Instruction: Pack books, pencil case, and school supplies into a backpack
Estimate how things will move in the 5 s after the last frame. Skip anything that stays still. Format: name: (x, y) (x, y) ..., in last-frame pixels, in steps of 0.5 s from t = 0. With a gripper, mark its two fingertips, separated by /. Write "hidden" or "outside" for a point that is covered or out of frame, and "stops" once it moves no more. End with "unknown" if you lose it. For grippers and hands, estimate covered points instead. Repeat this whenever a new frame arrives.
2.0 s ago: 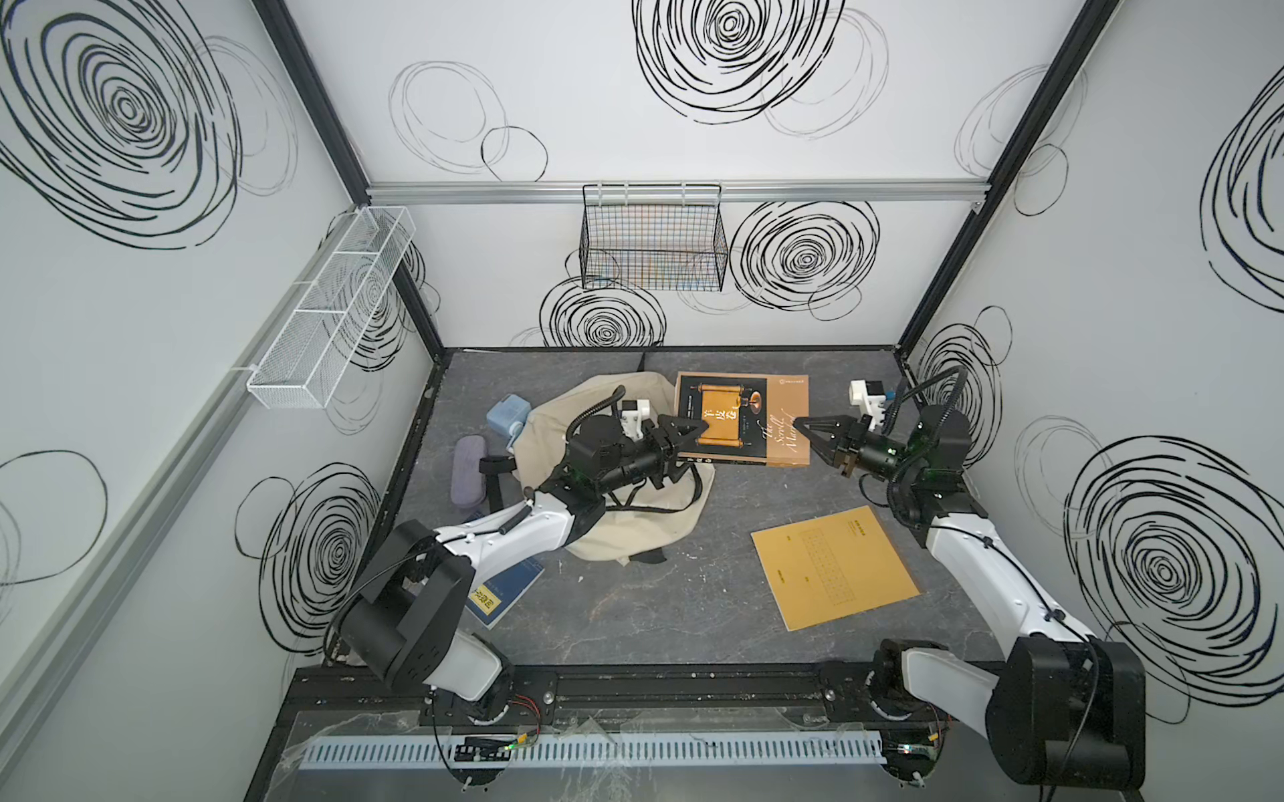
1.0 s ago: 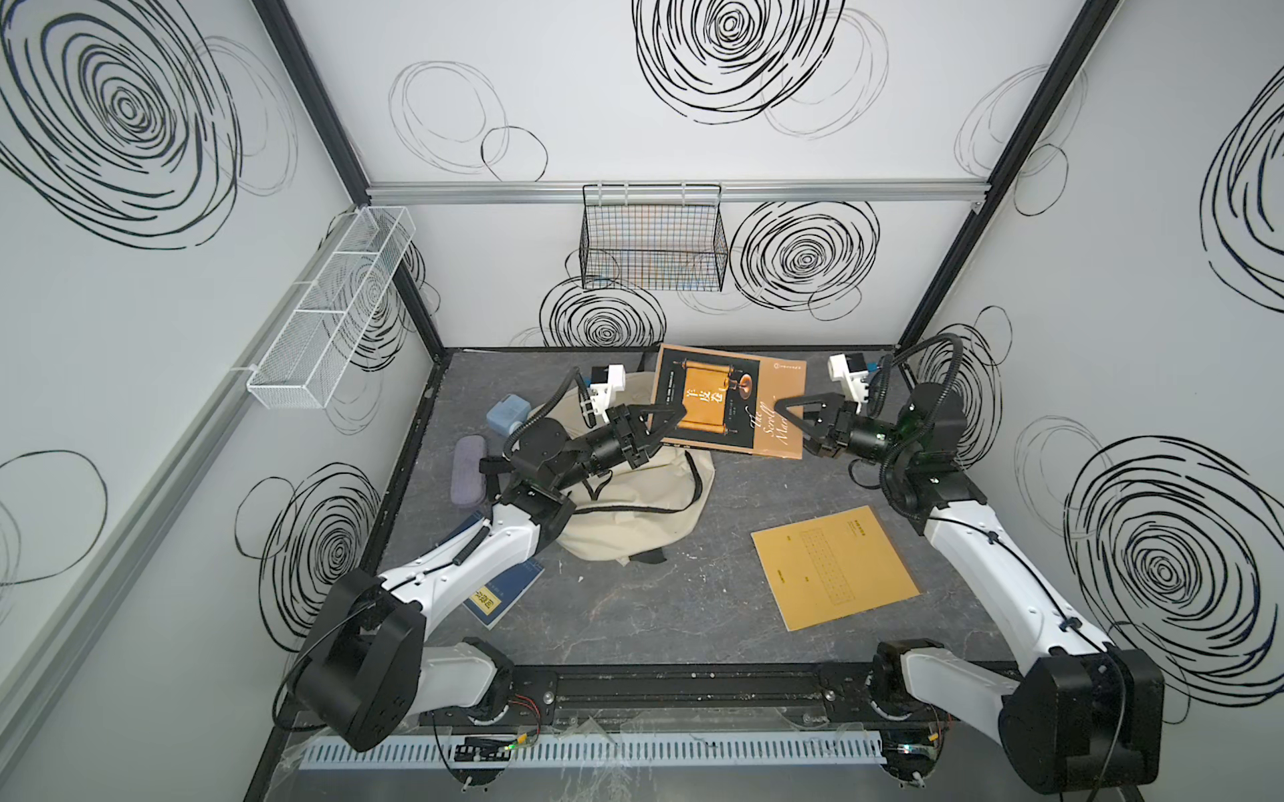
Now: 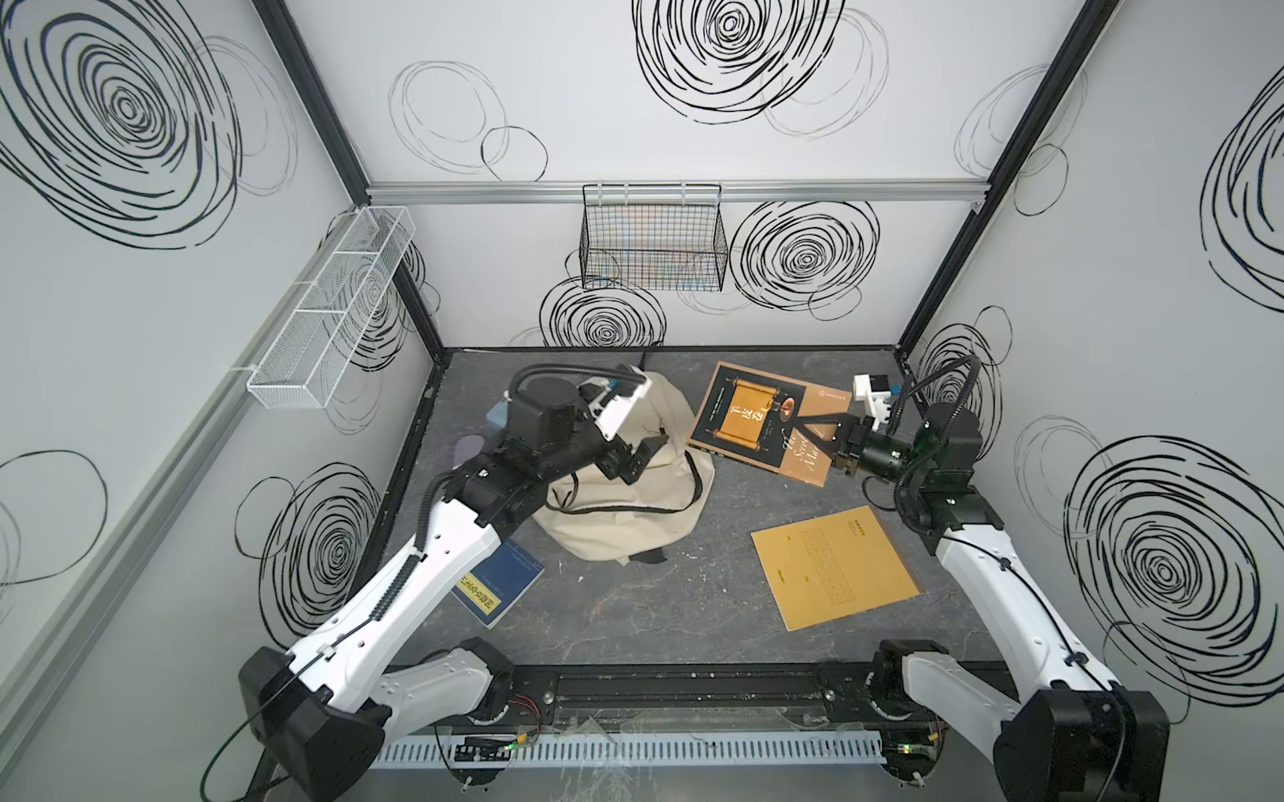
orange and black book: (770, 423) (767, 450) (768, 455) (778, 450) (779, 449) (755, 478) (741, 493) (722, 491) (692, 474) (675, 466) (657, 460)
beige backpack: (612, 467) (612, 467) (612, 467) (629, 472) (652, 480) (648, 481) (653, 487) (660, 491) (654, 484) (647, 479) (642, 477)
robot's left gripper: (626, 399)/(666, 437) (628, 482)/(638, 530) (644, 500)/(644, 502) (658, 436)/(658, 437) (673, 421)/(673, 422) (667, 417)/(668, 417) (669, 414)/(670, 414) (677, 417)/(678, 417) (672, 421)/(673, 421) (661, 425)/(661, 425) (654, 426)/(655, 426)
robot's right gripper: (796, 421)/(796, 424) (788, 452)/(789, 455) (787, 453)/(789, 456) (803, 440)/(805, 444) (812, 459)/(813, 464) (774, 479)/(775, 484) (756, 495)/(758, 501) (740, 492)/(741, 498) (712, 465)/(712, 471) (691, 458)/(691, 464) (681, 453)/(681, 459)

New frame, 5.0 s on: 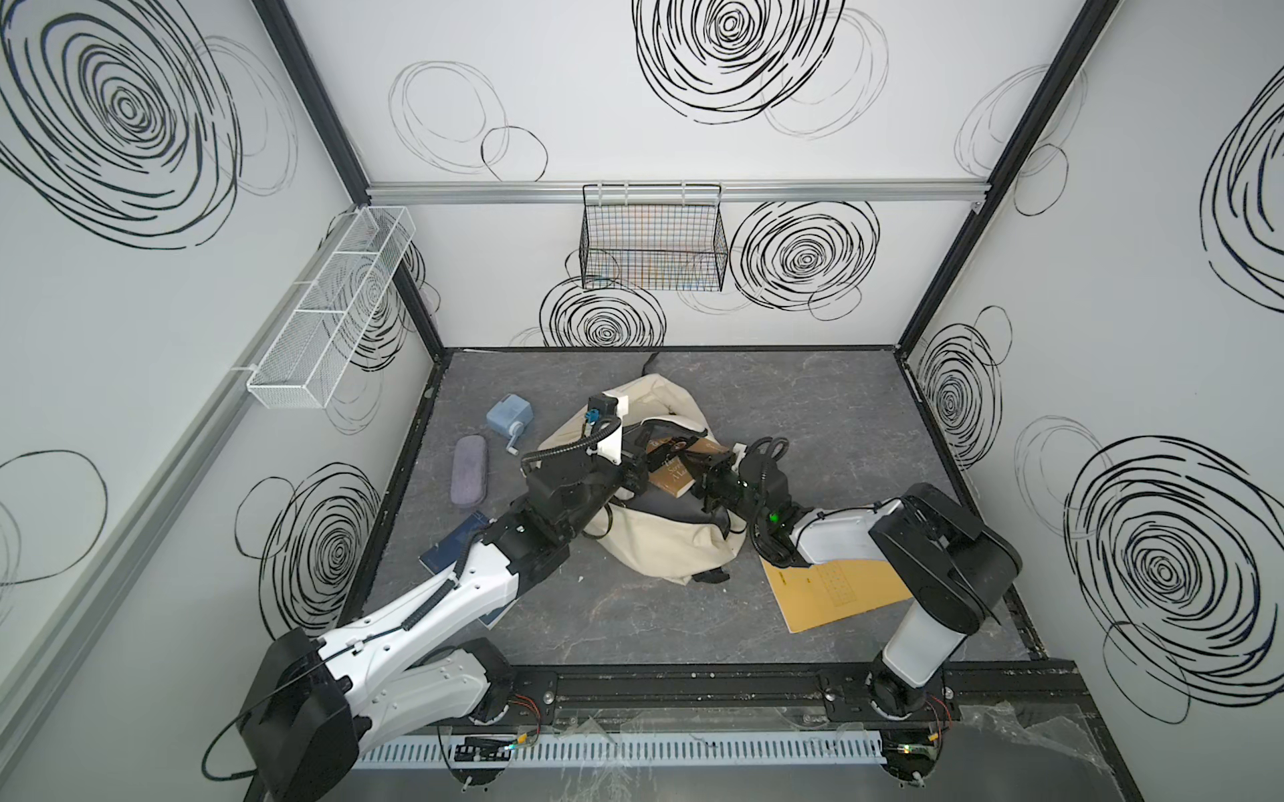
yellow notebook: (835, 567) (835, 567) (835, 567) (835, 567) (835, 567) (835, 567) (835, 567) (835, 567) (825, 568) (816, 569) (795, 566)
robot's left gripper: (653, 425)/(653, 425) (668, 434)/(669, 434) (672, 436)/(672, 437) (673, 433)/(673, 434) (682, 443)/(682, 443) (668, 446)/(668, 446) (686, 469)/(713, 489) (724, 507)/(762, 533) (758, 595)/(796, 624) (741, 577)/(779, 599) (716, 548)/(754, 566)
robot's right gripper: (680, 453)/(680, 459) (667, 446)/(666, 452) (669, 437)/(669, 473) (669, 468)/(672, 483) (667, 470)/(676, 497) (730, 459)/(745, 487) (857, 487)/(883, 518) (895, 515)/(925, 550) (884, 519)/(911, 552) (854, 521)/(882, 551) (832, 538)/(853, 564)

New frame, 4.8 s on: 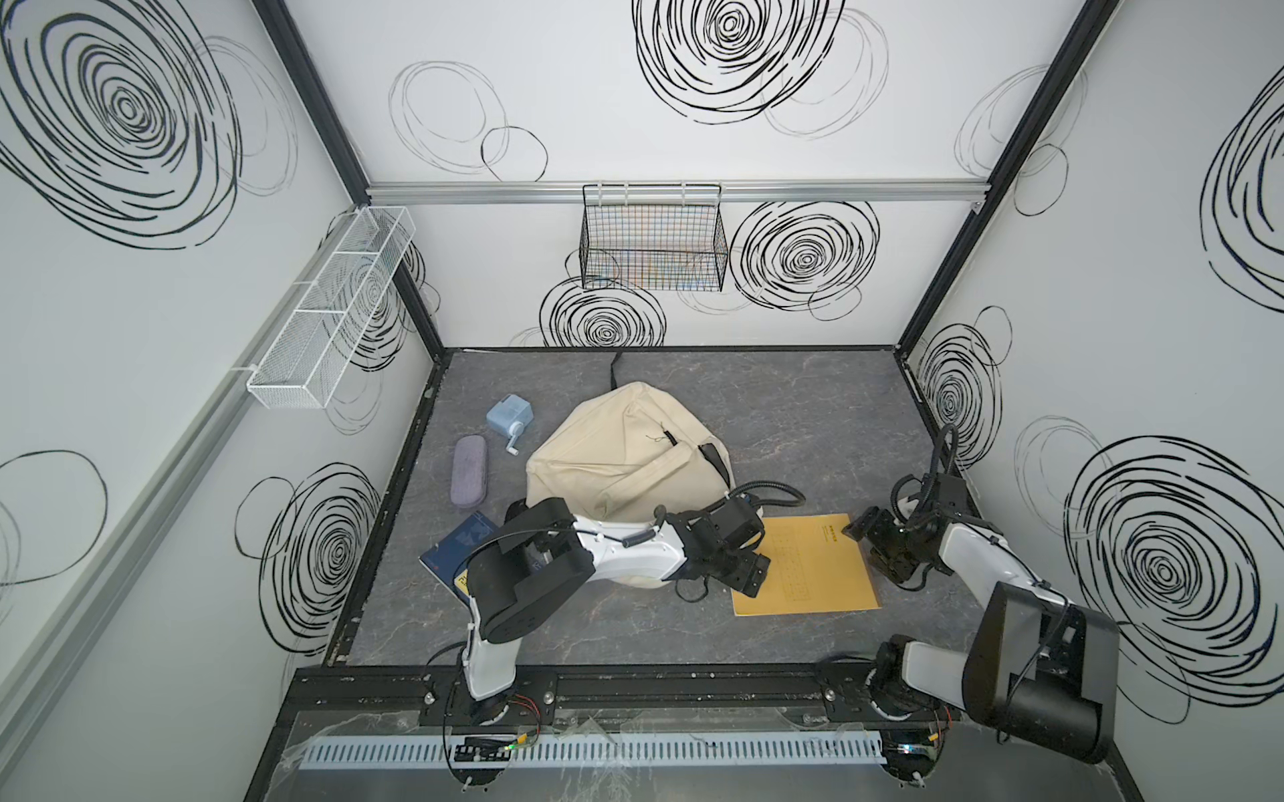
yellow notebook: (802, 563) (784, 569) (770, 574) (775, 575) (785, 563) (830, 489) (818, 429) (811, 416) (843, 423) (843, 414) (831, 399)
beige backpack: (628, 483) (617, 472) (608, 463) (608, 463) (608, 463) (608, 463) (608, 463) (608, 463) (610, 465) (672, 476) (692, 489)
robot's left gripper: (726, 557)/(764, 577) (707, 542)/(745, 560) (712, 541)/(750, 559) (718, 543)/(755, 561) (725, 538)/(763, 556) (740, 443)/(778, 471) (665, 443)/(697, 477) (664, 473)/(686, 504) (676, 482)/(676, 482) (719, 446)/(720, 447) (712, 407)/(712, 407)
robot's right gripper: (842, 531)/(867, 560) (824, 550)/(841, 570) (801, 568)/(808, 582) (807, 567)/(813, 579) (815, 569)/(816, 571) (852, 486)/(854, 488) (814, 403)/(816, 404) (832, 412)/(834, 413) (841, 413)/(843, 415) (848, 412)/(850, 413) (843, 389)/(844, 391)

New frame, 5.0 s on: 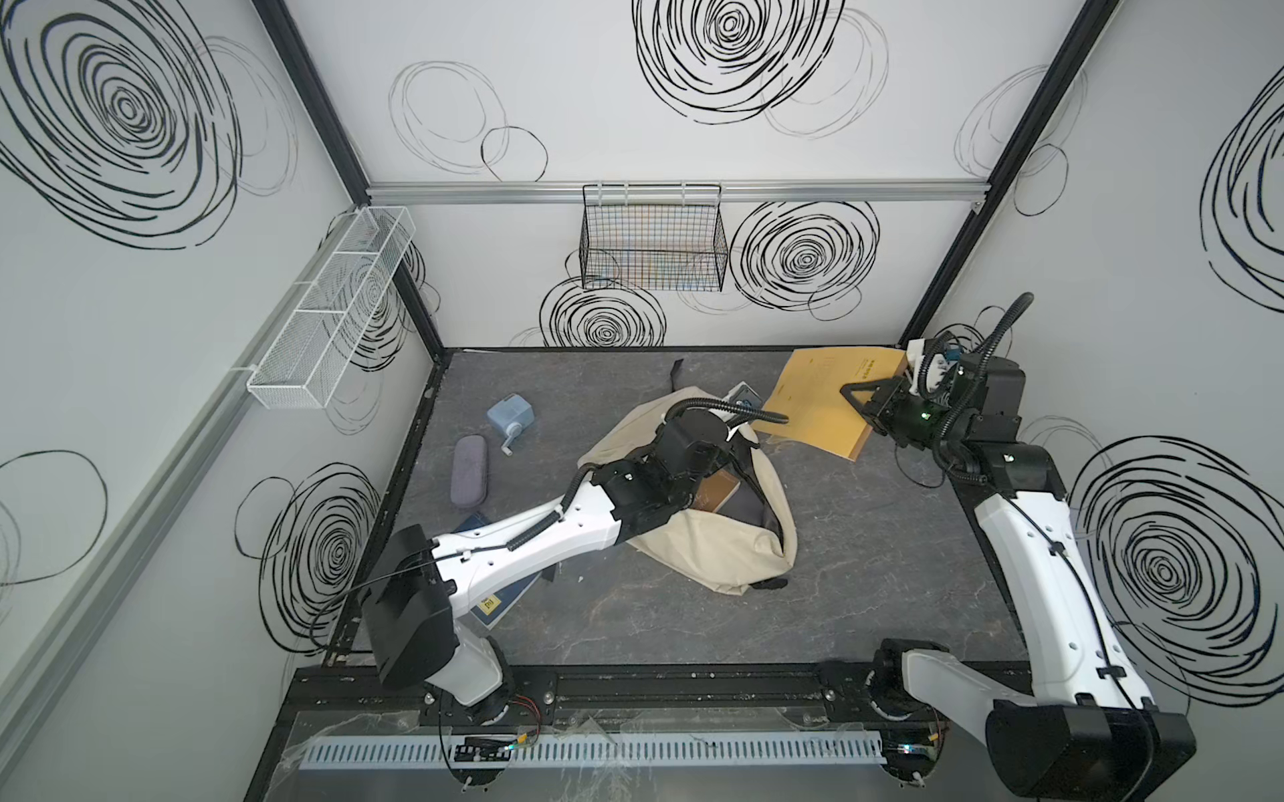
yellow notebook: (831, 399) (821, 427) (841, 431) (847, 434) (838, 458) (821, 472) (800, 469) (780, 467) (760, 480) (751, 494) (748, 523)
robot's left gripper: (712, 407)/(712, 407) (714, 434)/(714, 434) (713, 443)/(713, 443) (698, 430)/(699, 430) (697, 427)/(697, 427) (692, 423)/(692, 423) (720, 433)/(720, 433) (719, 419)/(719, 419) (717, 423)/(717, 423) (709, 433)/(709, 433) (713, 438)/(713, 438)
robot's right gripper: (843, 389)/(844, 391) (841, 423)/(841, 424) (853, 432)/(853, 434) (876, 423)/(876, 426) (858, 457)/(858, 460) (850, 476)/(851, 479) (819, 472)/(819, 475) (794, 454)/(794, 457) (766, 469)/(766, 471) (756, 462)/(756, 464) (773, 538)/(774, 540)

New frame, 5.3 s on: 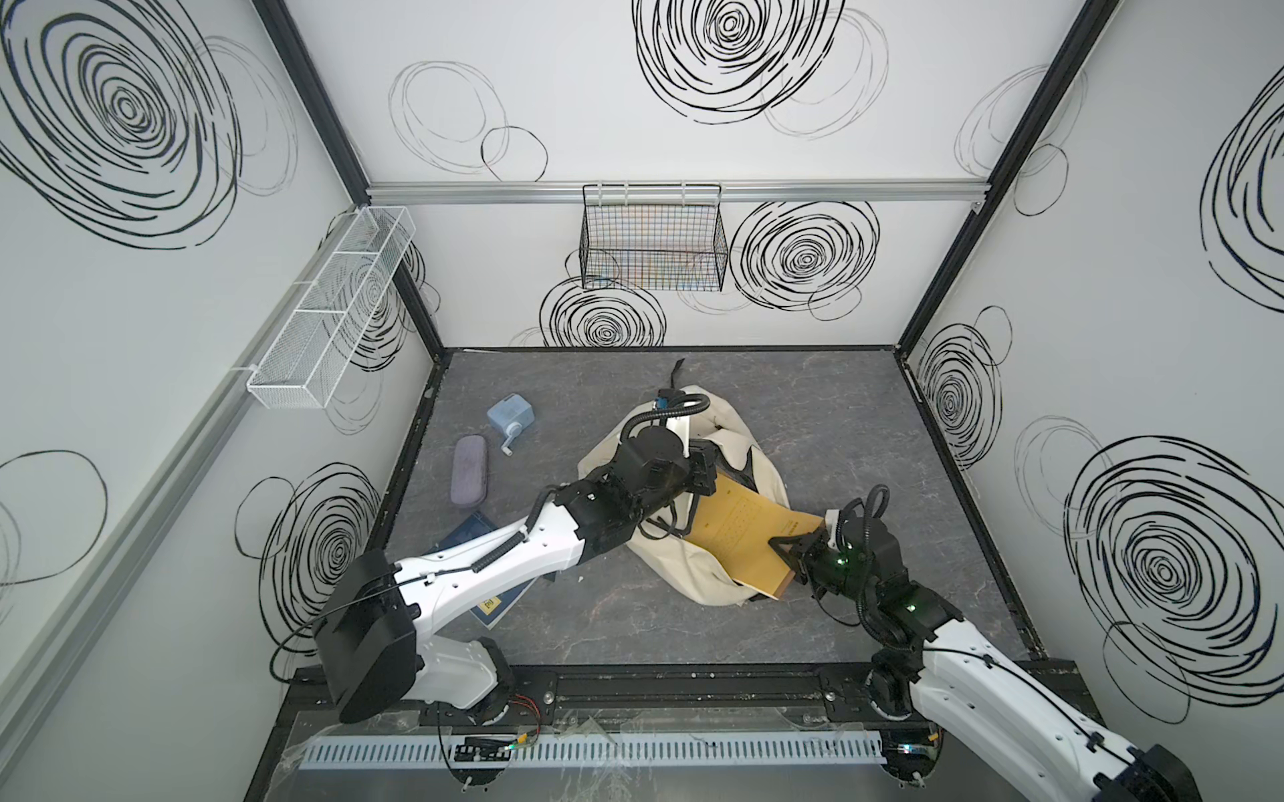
yellow notebook: (748, 533) (728, 507) (721, 505) (722, 511) (719, 511) (703, 502) (683, 492) (683, 495) hidden hidden hidden
robot's left gripper: (720, 445)/(721, 445) (722, 444)/(723, 444) (722, 444)/(722, 444) (721, 445)/(721, 445) (721, 445)/(721, 445) (725, 449)/(725, 449) (718, 450)/(718, 450) (715, 454)/(716, 454) (698, 453)/(737, 463) (551, 407)/(608, 408) (432, 523)/(478, 488)
robot's right gripper: (770, 544)/(771, 546) (741, 502)/(742, 505) (735, 494)/(738, 502) (746, 515)/(752, 527) (750, 525)/(751, 527) (731, 509)/(731, 510) (710, 494)/(710, 496) (714, 487)/(722, 503) (766, 491)/(775, 505) (693, 479)/(709, 484) (576, 555)/(595, 549)

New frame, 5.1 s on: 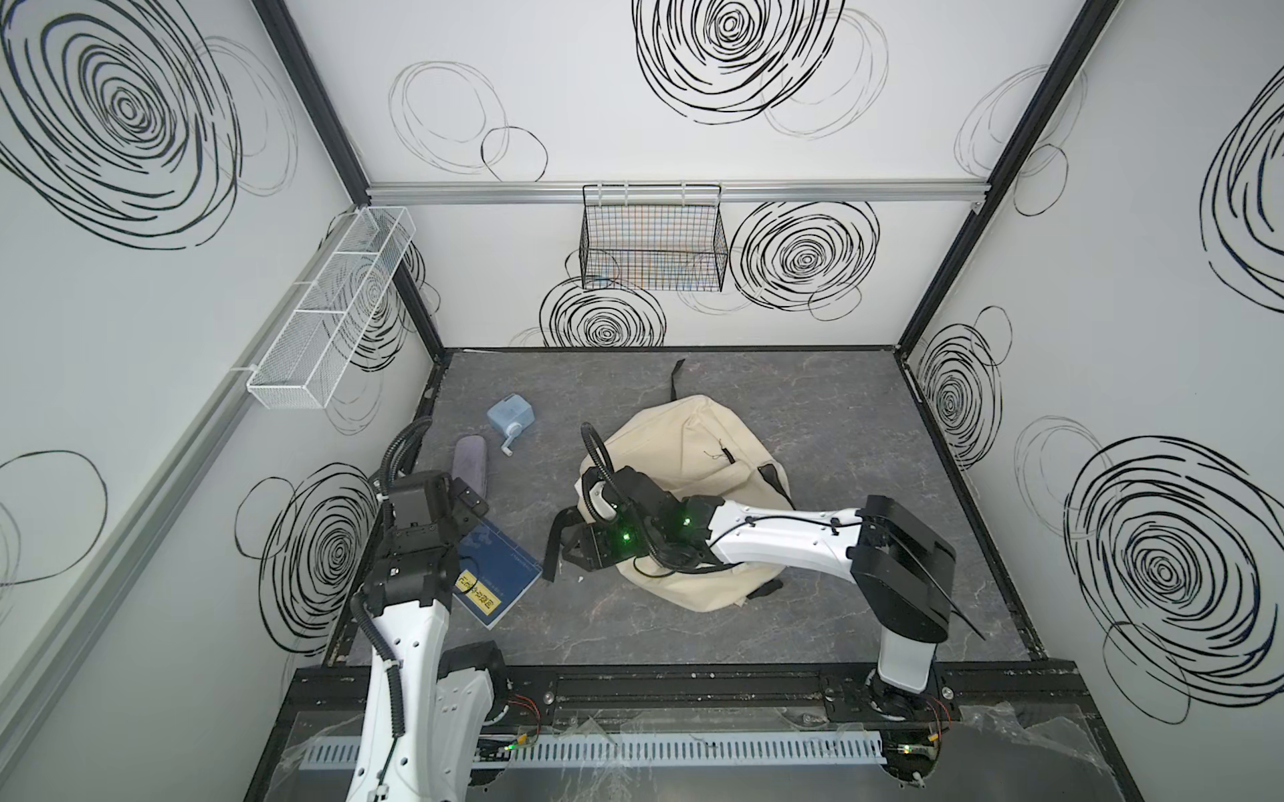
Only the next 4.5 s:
blue book with yellow label: (481, 569) (481, 569) (481, 569) (481, 569) (482, 569) (485, 569) (488, 568) (505, 561) (537, 549) (544, 542)
robot's left gripper: (419, 533)/(462, 494) (428, 566)/(458, 519) (447, 585)/(474, 539) (432, 587)/(460, 539) (444, 589)/(472, 543) (450, 583)/(476, 538) (451, 581)/(477, 536) (470, 574)/(494, 531) (508, 564)/(533, 524) (526, 560)/(548, 521)
robot's right gripper: (565, 553)/(583, 547) (524, 549)/(541, 542) (517, 555)/(533, 548) (516, 560)/(532, 553) (510, 562)/(526, 555) (521, 566)/(532, 562) (525, 572)/(533, 571) (539, 565)/(550, 566) (566, 543)/(580, 544) (550, 543)/(559, 545)

